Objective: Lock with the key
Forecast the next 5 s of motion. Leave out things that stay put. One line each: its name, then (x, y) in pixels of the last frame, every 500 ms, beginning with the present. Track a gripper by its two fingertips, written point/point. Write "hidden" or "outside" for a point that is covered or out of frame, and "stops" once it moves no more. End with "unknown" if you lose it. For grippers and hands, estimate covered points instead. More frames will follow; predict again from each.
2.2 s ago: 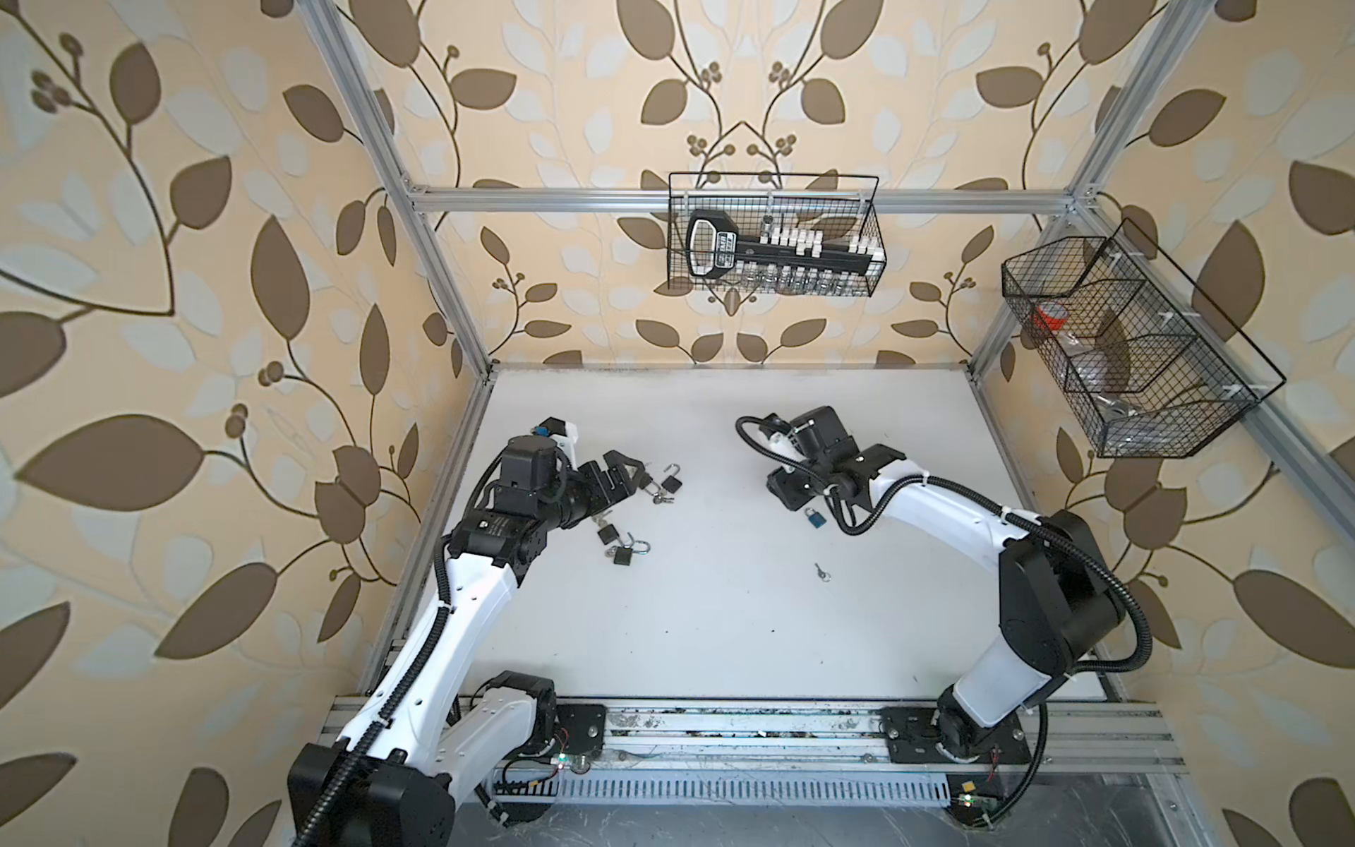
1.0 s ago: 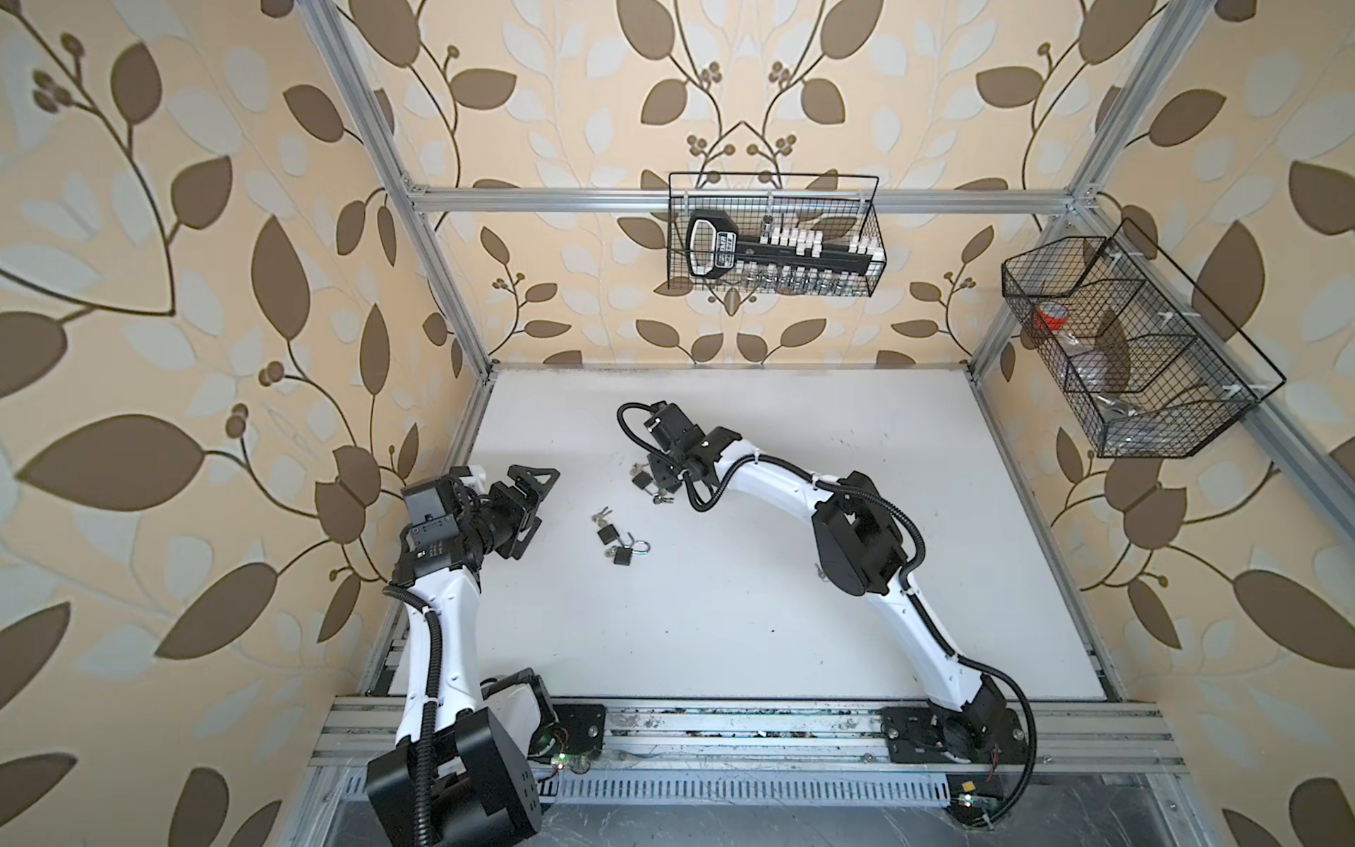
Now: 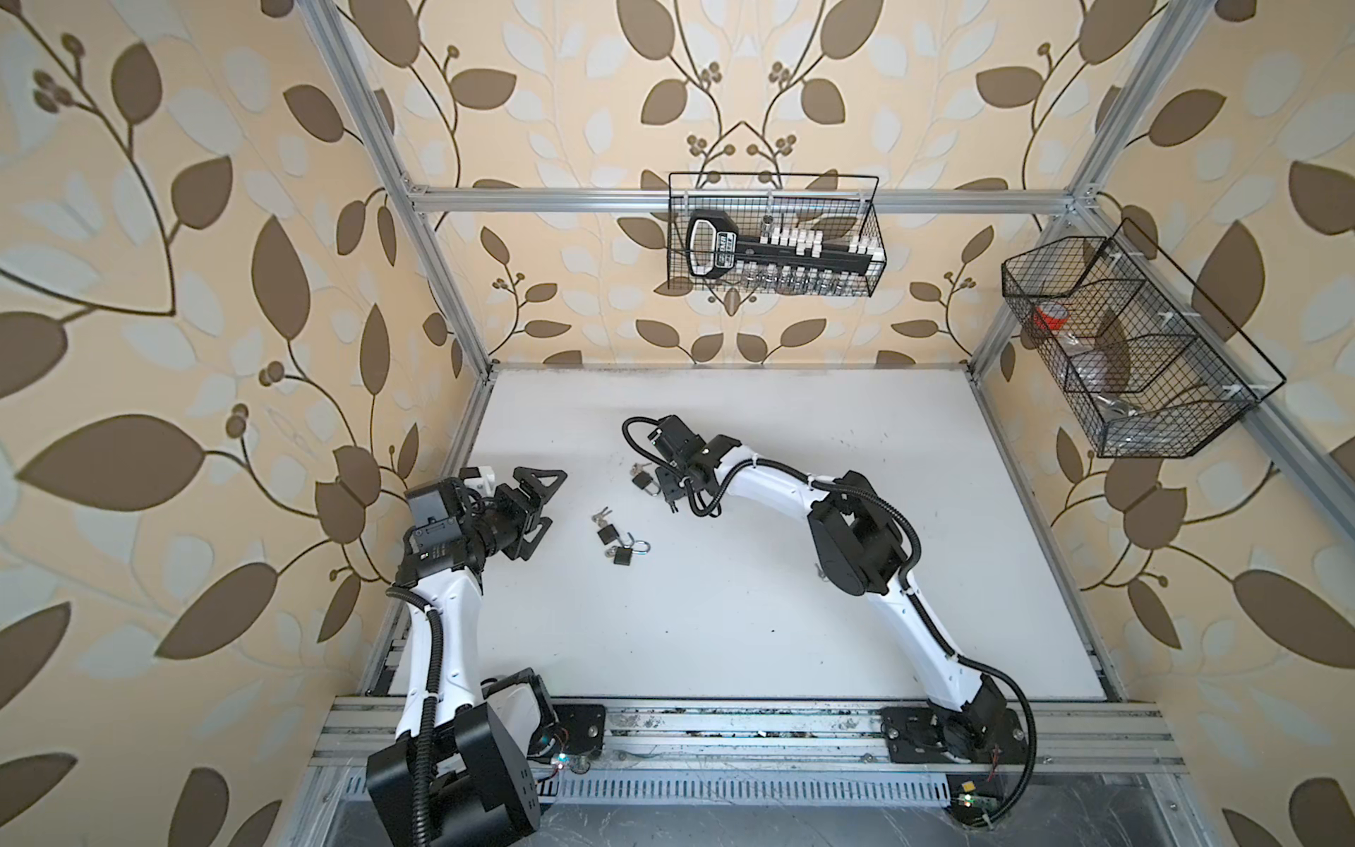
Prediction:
black padlock: hidden hidden hidden (712, 492) (741, 493) (760, 498) (758, 509) (756, 512) (755, 512) (754, 502) (756, 483)
silver keys on ring: (671, 504) hidden hidden hidden hidden (783, 528) (780, 538) (773, 538) (773, 537) (772, 527) (771, 506)
left gripper: (567, 474)/(553, 521) (585, 470)/(565, 513) (602, 466)/(577, 505) (642, 462)/(628, 483) (698, 465)/(695, 474) (739, 474)/(739, 480) (750, 491)/(750, 497) (752, 498)/(752, 502) (752, 495)/(751, 500) (750, 483)/(749, 490) (747, 464)/(747, 470)
right gripper: (675, 506)/(665, 489) (685, 505)/(677, 491) (695, 504)/(689, 492) (718, 500)/(715, 489) (747, 501)/(747, 489) (763, 506)/(767, 493) (759, 515)/(761, 501) (756, 517)/(758, 504) (757, 521)/(766, 496) (758, 518)/(777, 478) (758, 495)/(777, 459)

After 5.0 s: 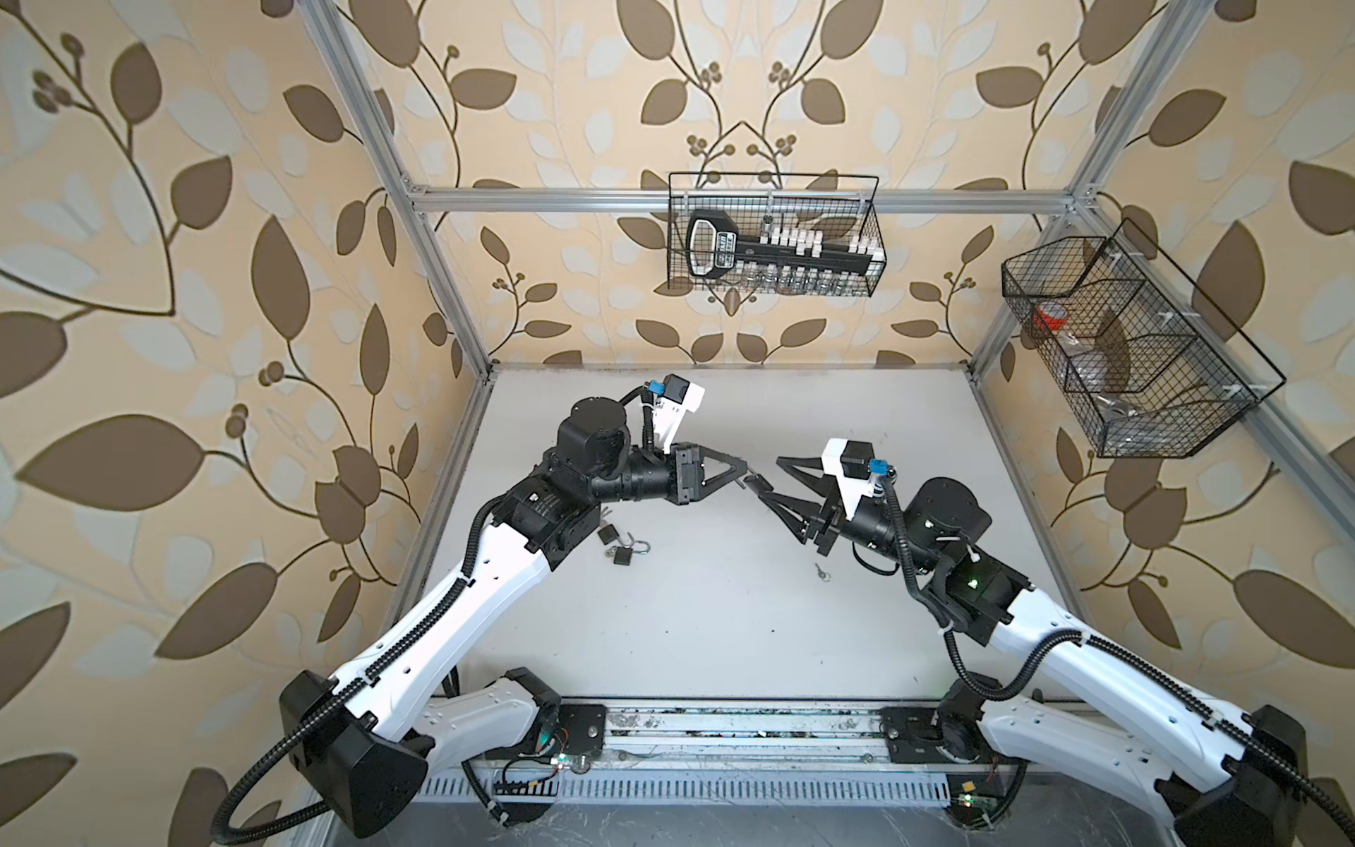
black padlock: (756, 483) (756, 479) (756, 476) (755, 474) (755, 471) (757, 472) (756, 472) (756, 474) (757, 476) (751, 488) (729, 473)

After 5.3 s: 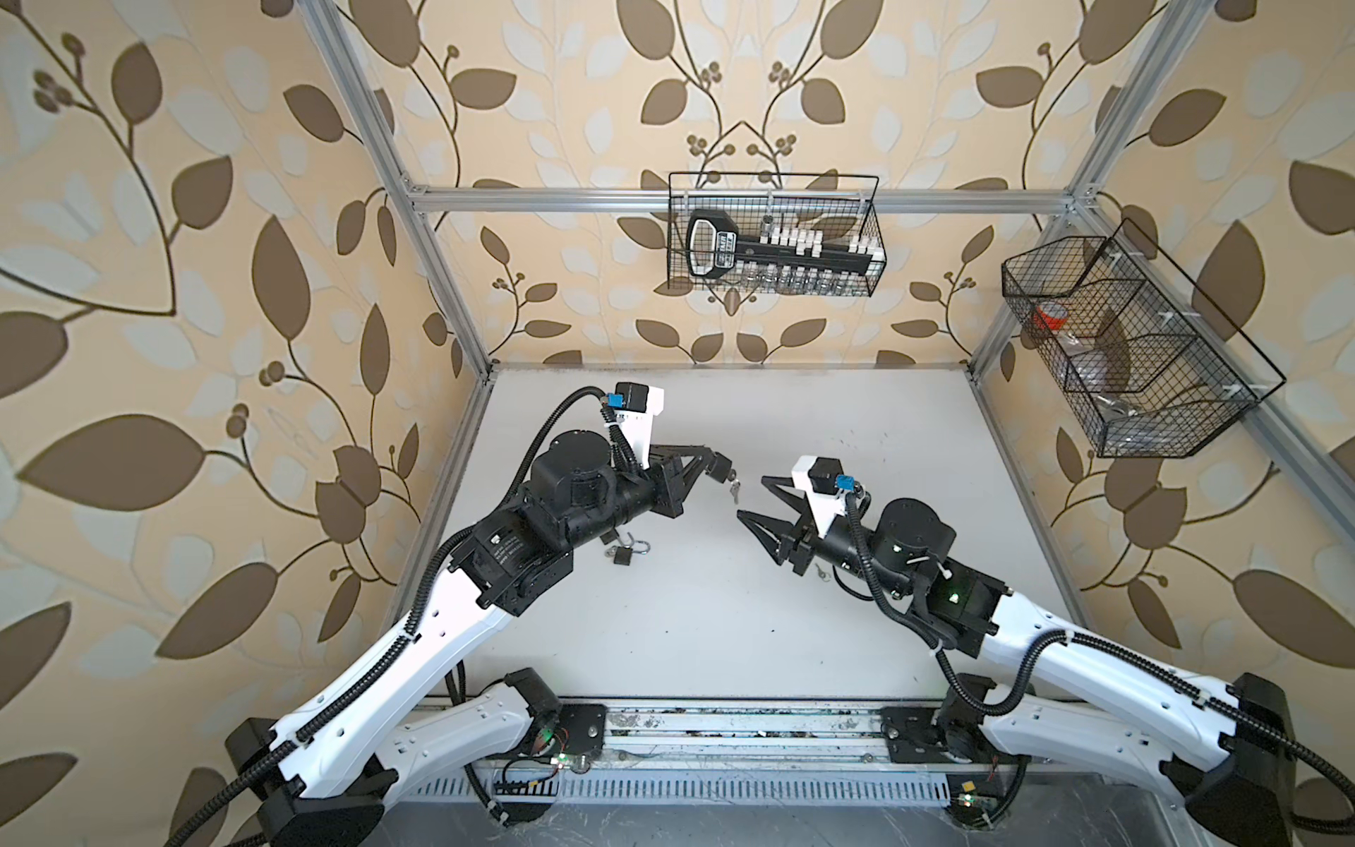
black padlock: (716, 464) (719, 464) (722, 464) (725, 464) (729, 466) (731, 467) (731, 469) (724, 468) (723, 482) (732, 514) (740, 536)
silver keys on ring: (733, 489) (735, 488) (737, 488) (740, 487) (743, 487) (746, 489) (746, 490) (747, 500) (760, 535) (780, 572) (792, 584)
left gripper: (709, 449)/(709, 457) (711, 450)/(711, 457) (714, 450)/(714, 457) (716, 451)/(716, 458) (720, 453)/(720, 459) (723, 452)/(723, 458) (723, 452)/(723, 459) (714, 452)/(714, 459) (716, 466)/(714, 474) (729, 496)/(726, 504) (738, 517)/(734, 526)
right gripper: (737, 512)/(762, 479) (734, 503)/(754, 477) (732, 493)/(746, 476) (732, 485)/(740, 474) (737, 485)/(743, 474) (740, 486)/(746, 474) (740, 488)/(746, 476) (741, 499)/(749, 489) (756, 531)/(763, 524) (779, 568)/(784, 561) (793, 585)/(796, 576)

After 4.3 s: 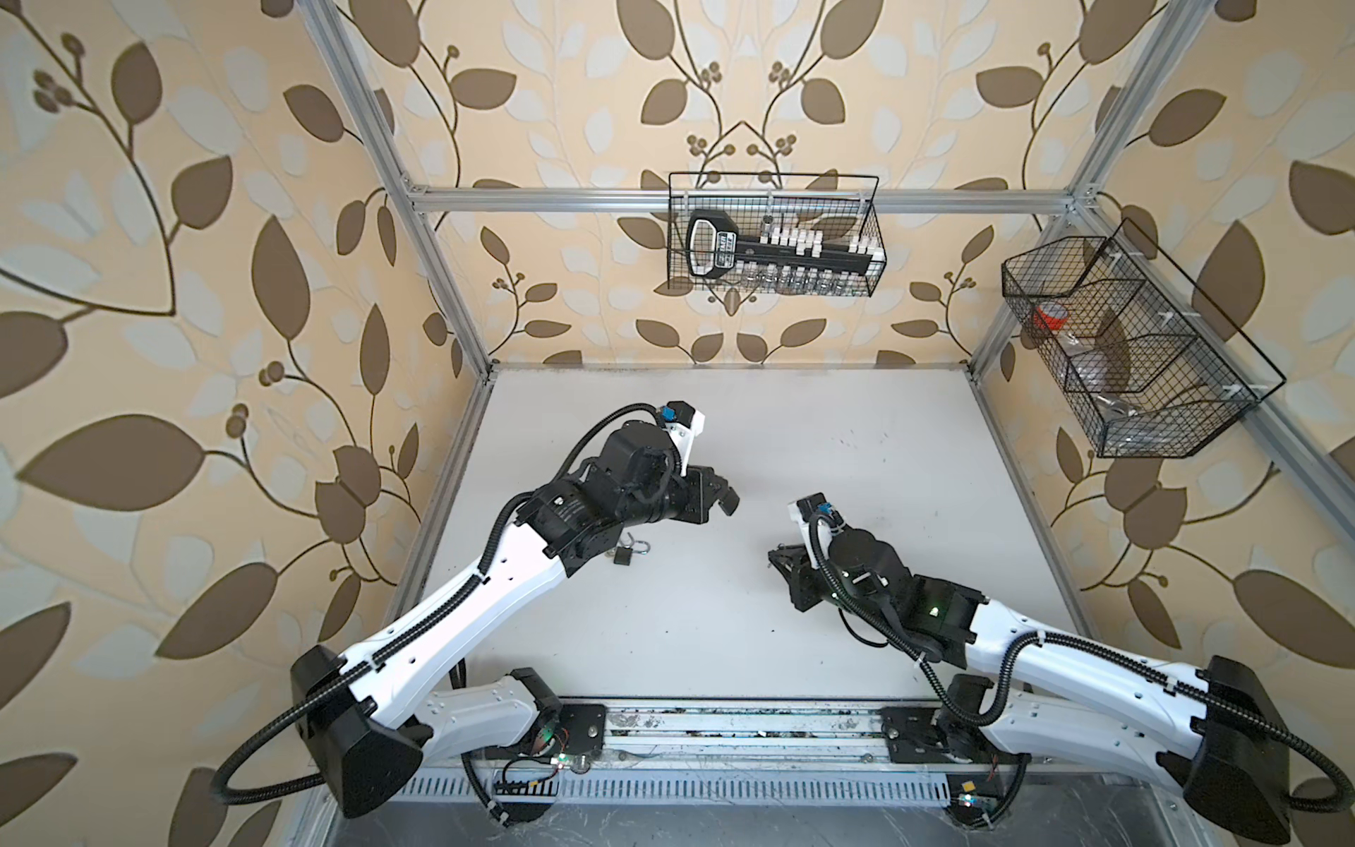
black padlock: (726, 498) (741, 538) (739, 534) (738, 530) (736, 527) (732, 520) (728, 512) (741, 508) (773, 515) stops
silver keys on ring: (773, 563) (792, 584) stops
left gripper: (722, 481)/(720, 489) (739, 519)/(735, 527) (737, 515)/(733, 523) (736, 511)/(731, 519) (734, 508)/(730, 516) (731, 503)/(727, 510) (728, 498)/(724, 504) (739, 491)/(737, 498) (771, 498)/(769, 504) stops
right gripper: (769, 557)/(775, 551) (794, 584)/(798, 576) (791, 585)/(793, 575) (789, 586)/(788, 574) (788, 586)/(783, 570) (788, 570)/(781, 552) (788, 555)/(779, 534) (781, 525)/(805, 500) (766, 540)/(792, 502) (764, 523)/(781, 504) (765, 518)/(780, 504)

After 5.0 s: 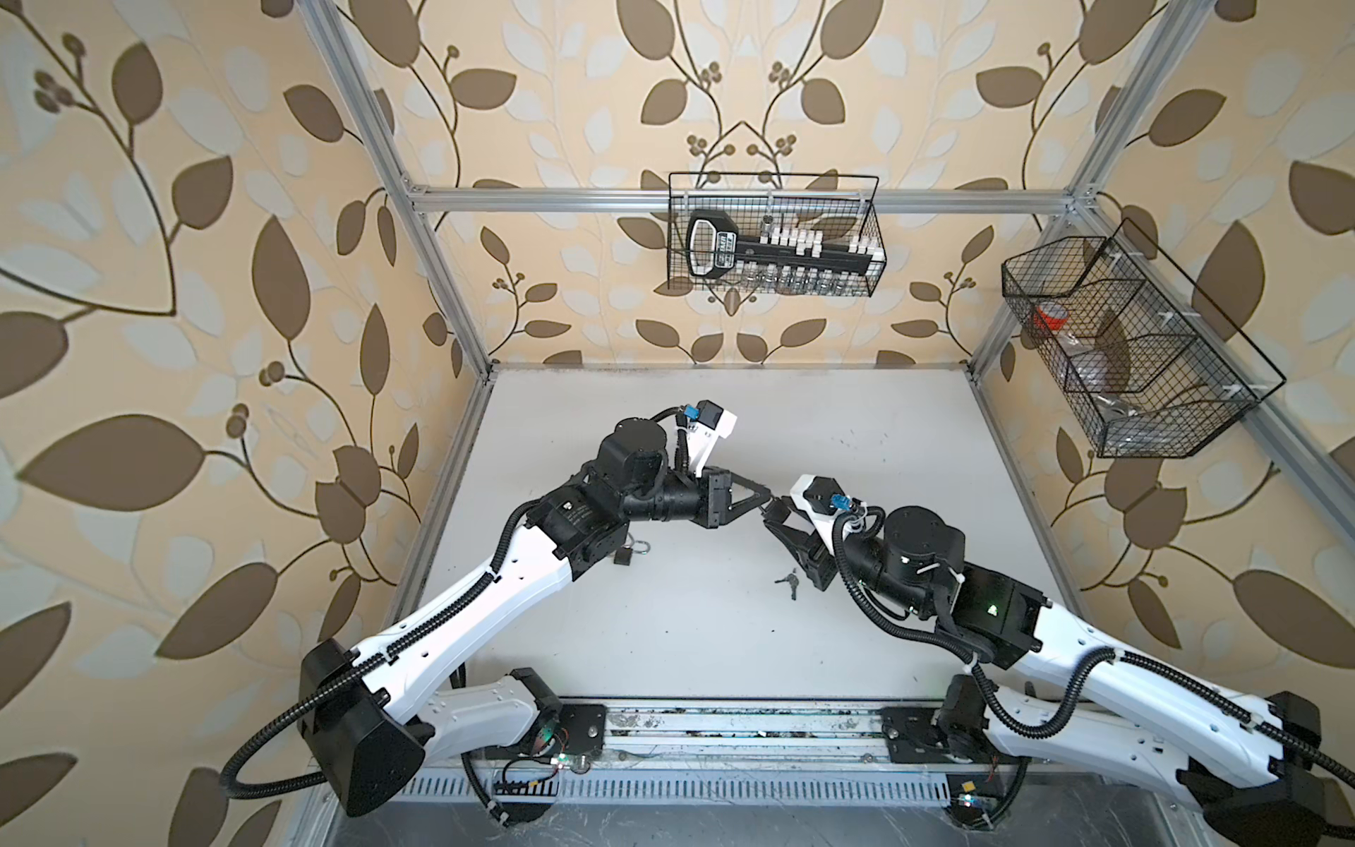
black padlock: (775, 510) (783, 504) (799, 498) (808, 506) (795, 516) (792, 523) hidden hidden (790, 527) hidden hidden
left gripper: (771, 491)/(769, 500) (775, 489)/(773, 498) (745, 489)/(741, 500) (725, 503)/(721, 516) (722, 500)/(708, 511) (718, 502)/(701, 512) (717, 500)/(700, 510) (713, 500)/(696, 511) (690, 493)/(673, 501) (639, 476)/(622, 470) (594, 471)/(573, 473)
right gripper: (764, 519)/(779, 504) (773, 512)/(785, 498) (795, 508)/(805, 496) (800, 514)/(813, 503) (786, 522)/(799, 512) (788, 529)/(798, 518) (785, 531)/(795, 518) (785, 530)/(792, 514) (769, 527)/(774, 511) (714, 530)/(729, 519) (648, 543)/(661, 525)

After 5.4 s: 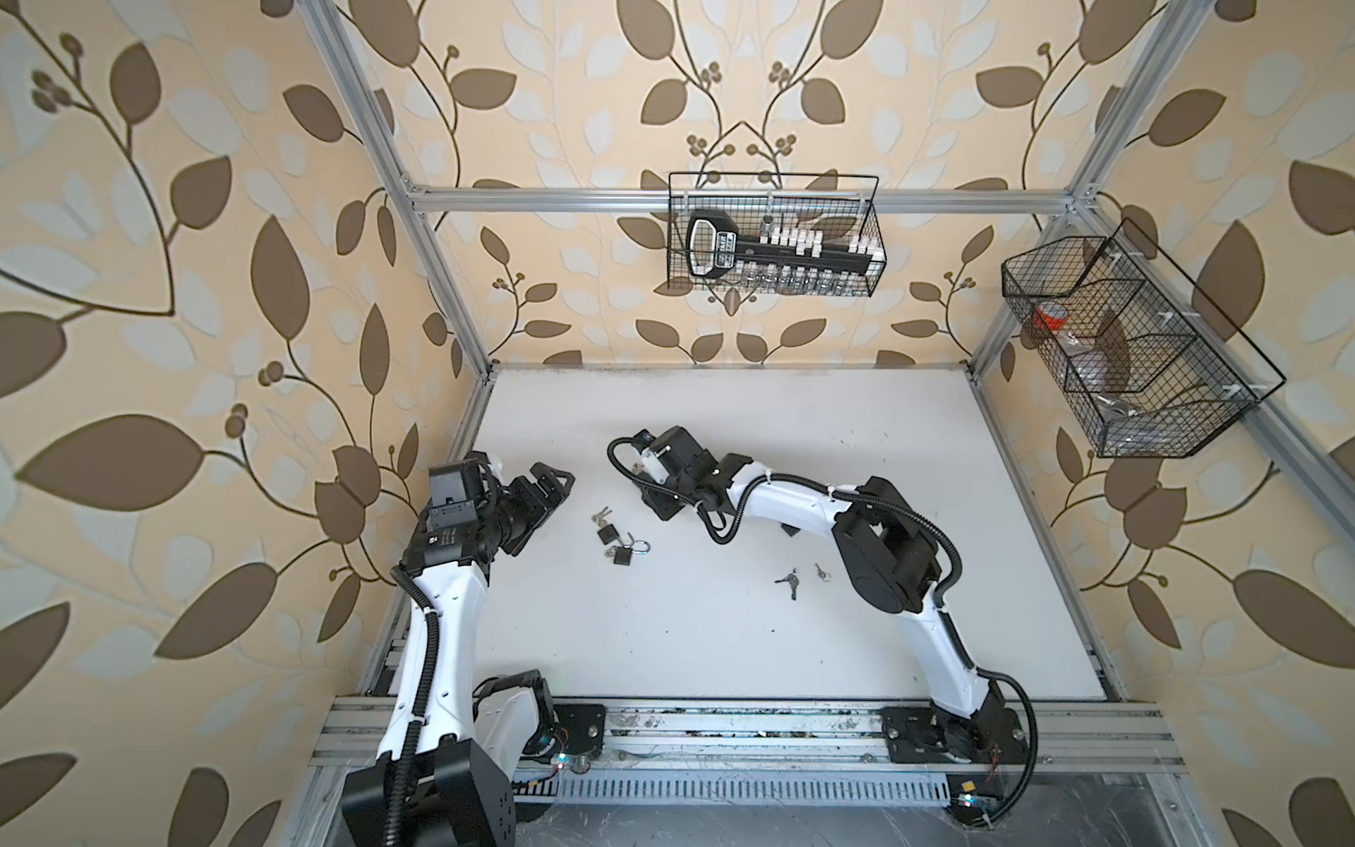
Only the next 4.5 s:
black padlock with keys: (644, 481) hidden hidden hidden (650, 491) (699, 517) (730, 534) hidden hidden (722, 531)
left gripper: (574, 479)/(555, 479) (575, 480)/(556, 480) (576, 481)/(557, 481) (566, 486)/(550, 482) (568, 487)/(553, 483) (647, 517)/(635, 510) (693, 535)/(682, 525) (684, 523)/(673, 513) (660, 512)/(649, 504) (681, 520)/(664, 514)
right gripper: (648, 506)/(637, 485) (642, 499)/(631, 479) (639, 495)/(629, 476) (641, 494)/(632, 478) (650, 500)/(642, 485) (703, 529)/(696, 514) (730, 552)/(727, 537) (720, 565)/(723, 550) (692, 552)/(698, 536) (711, 537)/(706, 521)

